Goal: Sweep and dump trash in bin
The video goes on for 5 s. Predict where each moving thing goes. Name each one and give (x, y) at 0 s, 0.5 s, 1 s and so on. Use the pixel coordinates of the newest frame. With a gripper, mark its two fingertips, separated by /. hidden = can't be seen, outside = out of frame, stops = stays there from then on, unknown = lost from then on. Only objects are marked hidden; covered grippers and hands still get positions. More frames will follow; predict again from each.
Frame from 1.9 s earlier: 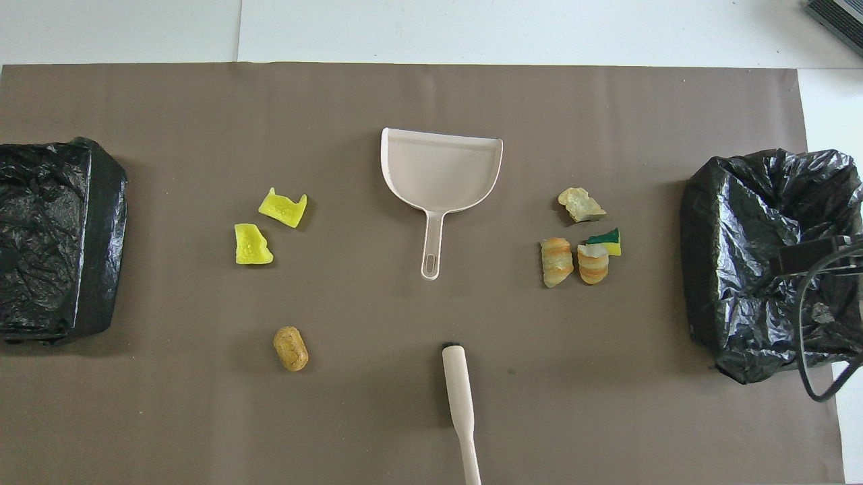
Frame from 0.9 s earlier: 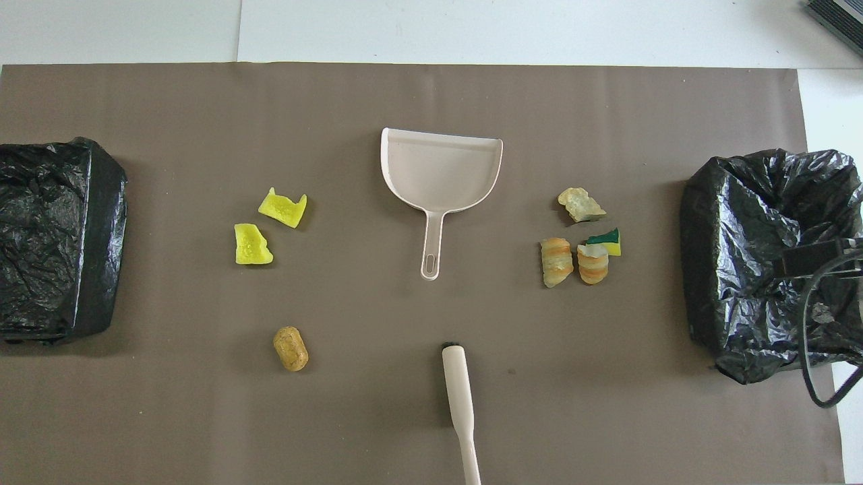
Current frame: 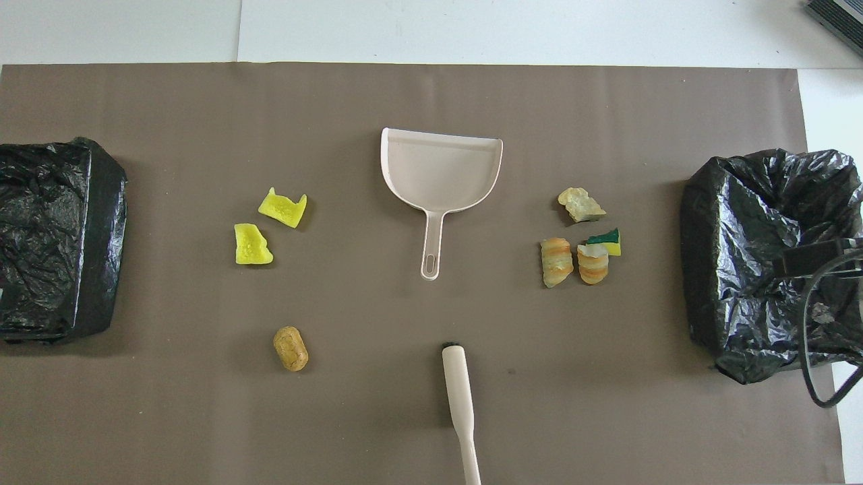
beige hand brush: (462, 420) (462, 420) (462, 420) (462, 420) (462, 420) (462, 420) (462, 420) (462, 420) (461, 418) (447, 415) (330, 362)
robot's left gripper: (7, 298)/outside (17, 301)/outside (81, 327)/outside (247, 384)/(168, 358) (407, 421)/(341, 403) (477, 472)/(420, 455) (497, 483)/(445, 472) (492, 478)/(453, 474) (475, 475)/(460, 475) (422, 470)/(406, 470) (338, 416)/(320, 417)
robot's right gripper: (858, 264)/(781, 267) (862, 264)/(786, 267) outside/(787, 267) (862, 266)/(786, 268) (825, 285)/(754, 289) (721, 257)/(664, 267) (613, 228)/(559, 232) (556, 223)/(506, 218) (481, 225)/(431, 213) (464, 242)/(416, 234) (460, 250)/(419, 247)

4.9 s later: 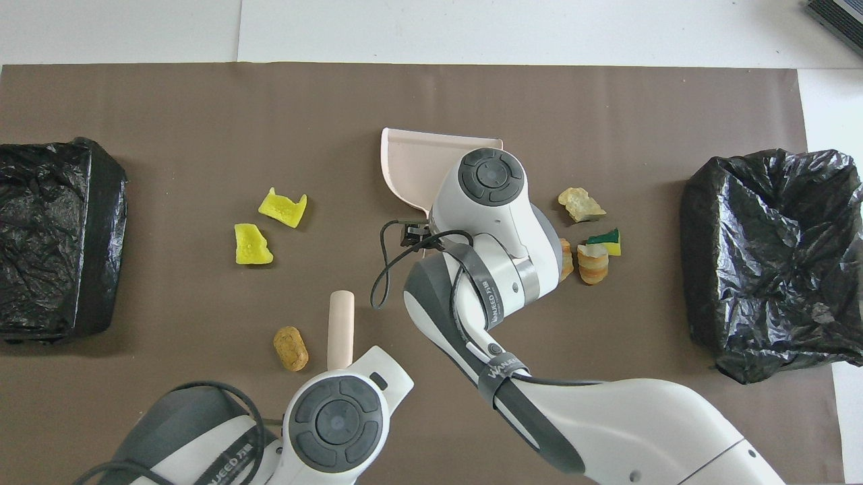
beige dustpan: (440, 182) (444, 182) (449, 159) (436, 231) (424, 296) (421, 309) (437, 314) (448, 316) (452, 313) (452, 311) (443, 311)
beige hand brush: (338, 369) (258, 302) (200, 268) (228, 264) (258, 262) (298, 281) (343, 308) (374, 331) (392, 347) (407, 356) (411, 341)
curved yellow sponge piece: (283, 209) (283, 209) (283, 209) (295, 210) (311, 212) (352, 229) (388, 247) (412, 259) (427, 272) (436, 279) (427, 271)
yellow sponge piece: (252, 245) (252, 245) (252, 245) (269, 252) (287, 260) (325, 280) (371, 306) (400, 320) (420, 337) (435, 349) (434, 335)
robot's left gripper: (347, 423)/(329, 423) (270, 346)/(253, 349) (207, 308)/(189, 310) (221, 295)/(205, 294) (247, 305)/(232, 301) (278, 322)/(264, 316) (326, 357)/(313, 350) (362, 379)/(349, 372) (398, 392)/(383, 385) (390, 422)/(374, 415) (419, 385)/(402, 384)
robot's right gripper: (462, 250)/(417, 246) (452, 247)/(435, 246) (491, 224)/(475, 231) (525, 260)/(516, 276) (503, 300)/(500, 318) (495, 314)/(492, 331) (517, 326)/(514, 343) (534, 331)/(529, 348) (538, 336)/(533, 353) (531, 330)/(525, 347) (525, 323)/(522, 340)

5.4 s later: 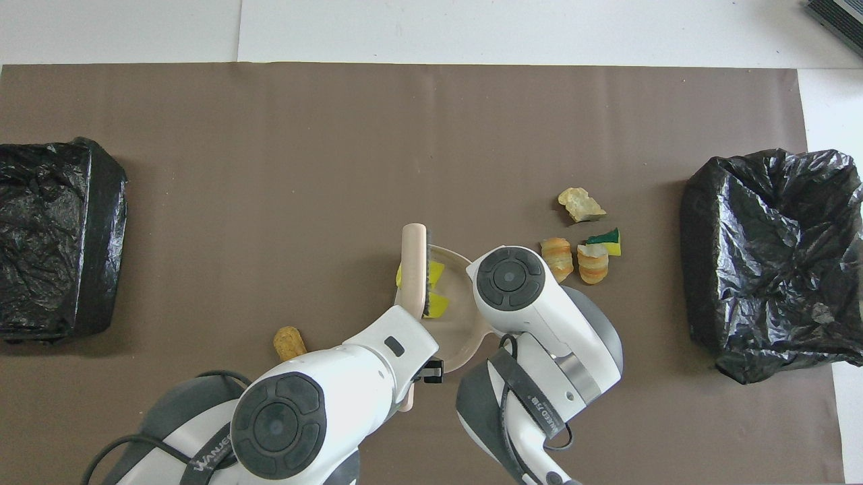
beige dustpan: (441, 313) (443, 311) (443, 312) (442, 313) (441, 315) (441, 315) (441, 315) (441, 315) (444, 312) (453, 303) (538, 259)
beige hand brush: (411, 311) (340, 297) (285, 336) (235, 385) (309, 373) (342, 345) (367, 343) (382, 343) (383, 338) (362, 326) (359, 330)
curved yellow sponge piece: (422, 273) (422, 270) (421, 270) (421, 271) (419, 273) (421, 275) (428, 278) (446, 284) (460, 285) (468, 278) (556, 233)
yellow sponge piece: (426, 303) (426, 302) (426, 302) (425, 302) (423, 304) (425, 306) (431, 310) (447, 319) (458, 321) (465, 313) (549, 272)
small brown potato: (290, 349) hidden hidden (290, 349) (314, 329) (363, 290) (394, 288) (415, 292) (429, 289) (434, 278) (518, 230)
robot's left gripper: (417, 355)/(400, 355) (359, 344)/(342, 346) (274, 373)/(256, 378) (266, 421)/(250, 432) (342, 404)/(329, 415) (366, 385)/(352, 390) (380, 394)/(365, 392) (411, 400)/(396, 396) (372, 376)/(357, 373) (361, 370)/(345, 368) (364, 382)/(348, 381)
robot's right gripper: (525, 323)/(522, 340) (528, 323)/(524, 340) (526, 324)/(523, 341) (526, 324)/(523, 341) (525, 326)/(522, 343) (526, 327)/(522, 344) (526, 328)/(522, 345) (526, 328)/(523, 345) (526, 328)/(523, 345) (538, 320)/(534, 337) (668, 274)/(663, 293)

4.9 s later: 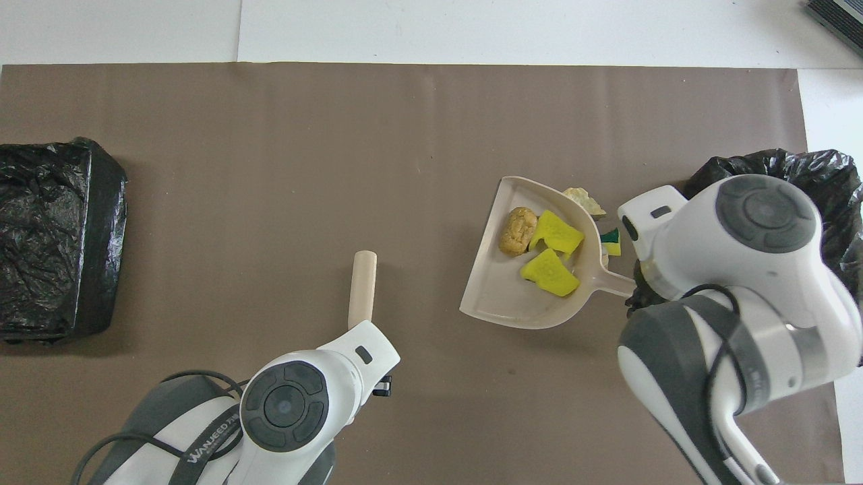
beige dustpan: (538, 259) (652, 252) (785, 244) (844, 278) (851, 277) (862, 274) (862, 274) (862, 268) (862, 263) (703, 220) (520, 175)
beige hand brush: (359, 330) (390, 372) (427, 421) (428, 438) (429, 434) stops
curved yellow sponge piece: (556, 233) (672, 228) (808, 221) (822, 248) (816, 251) (838, 261) (806, 263) (772, 251) stops
yellow sponge piece: (549, 272) (663, 268) (796, 263) (826, 293) (795, 306) (790, 311) stops
small brown potato: (518, 230) (631, 224) (762, 217) (777, 275) (744, 285) (746, 284) (746, 284) (746, 284) (746, 284) hidden (746, 284)
robot's left gripper: (361, 377)/(345, 376) (424, 448)/(407, 449) outside outside outside (429, 429)/(375, 418) (364, 314)/(294, 301) (291, 257)/(217, 243) (239, 238)/(163, 228) (143, 228)/(61, 216) (116, 223)/(33, 207)
robot's right gripper: (647, 281)/(641, 299) (843, 270)/(837, 289) outside outside outside outside outside outside outside (737, 262)/(719, 279) (544, 260)/(525, 265)

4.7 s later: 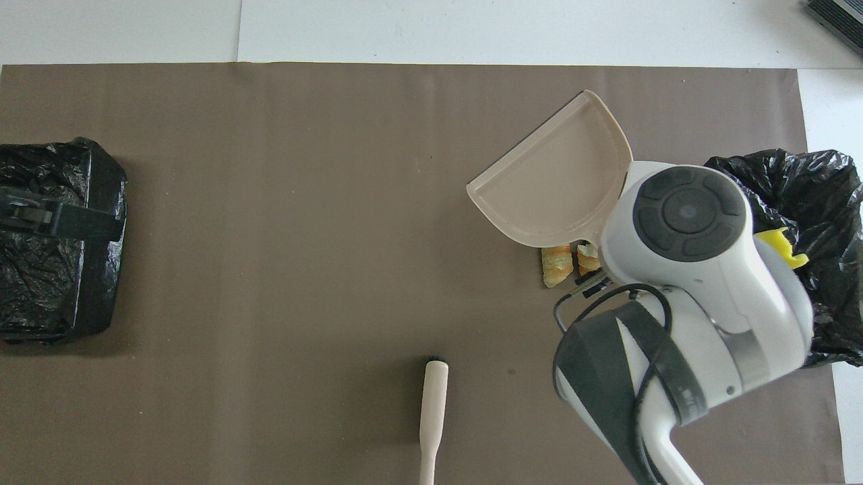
beige dustpan: (566, 183) (480, 168) (447, 179) (427, 186) stops
beige hand brush: (430, 431) (430, 431) (430, 431) (430, 431) (430, 431) (430, 431) (430, 431) (430, 431) (431, 432) (467, 407) (513, 377)
robot's left gripper: (114, 229)/(31, 214) (115, 221)/(31, 205) (109, 221)/(25, 205) (113, 222)/(29, 206) (111, 221)/(27, 206) (157, 204)/(76, 184) (292, 180)/(228, 158) (380, 195)/(325, 178) (428, 224)/(378, 215) (431, 238)/(392, 231) (415, 235)/(399, 231)
robot's right gripper: (625, 261)/(606, 272) (487, 252)/(469, 252) (421, 249)/(404, 246) (426, 264)/(403, 261) (447, 292)/(392, 289) (450, 414)/(392, 413) outside outside outside (467, 469)/(451, 469) (552, 408)/(536, 408)

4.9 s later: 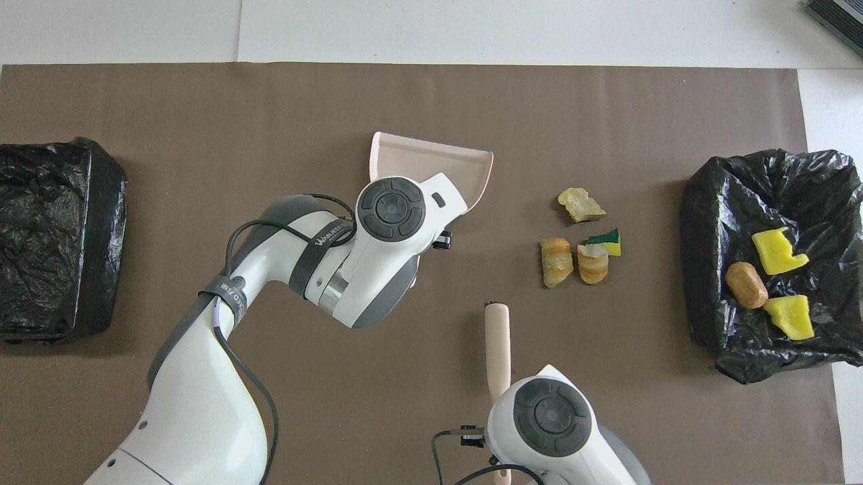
beige dustpan: (427, 187) (422, 177) (410, 199) (412, 231) (415, 255) stops
beige hand brush: (500, 385) (618, 309) (644, 299) (589, 313) (532, 322) (497, 314) (495, 301) (573, 278) (634, 243) (587, 254) (524, 279)
long bread piece: (556, 261) (556, 261) (556, 261) (514, 279) (482, 301) (455, 306) (434, 304) stops
short bread piece: (592, 264) (592, 264) (591, 264) (548, 277) (497, 280) (462, 277) (440, 275) stops
green and yellow sponge piece: (605, 243) (605, 243) (603, 244) (550, 256) (496, 255) (460, 249) (438, 245) (442, 244) (442, 243) (438, 242) (432, 245)
pale crumpled scrap: (581, 205) (581, 205) (581, 205) (581, 205) (581, 205) (581, 205) (581, 205) (581, 205) (580, 205) (551, 214) (490, 236)
robot's left gripper: (416, 235)/(400, 232) (402, 230)/(387, 222) (359, 236)/(349, 221) (346, 248)/(342, 232) (360, 276)/(357, 259) stops
robot's right gripper: (542, 416)/(527, 415) (637, 355)/(621, 356) (681, 341)/(667, 344) (608, 364)/(594, 366) (534, 377)/(521, 378) (496, 364)/(483, 363) (505, 355)/(492, 356) (634, 322)/(620, 327) (665, 272)/(652, 279) (596, 297)/(584, 302) (497, 344)/(486, 348)

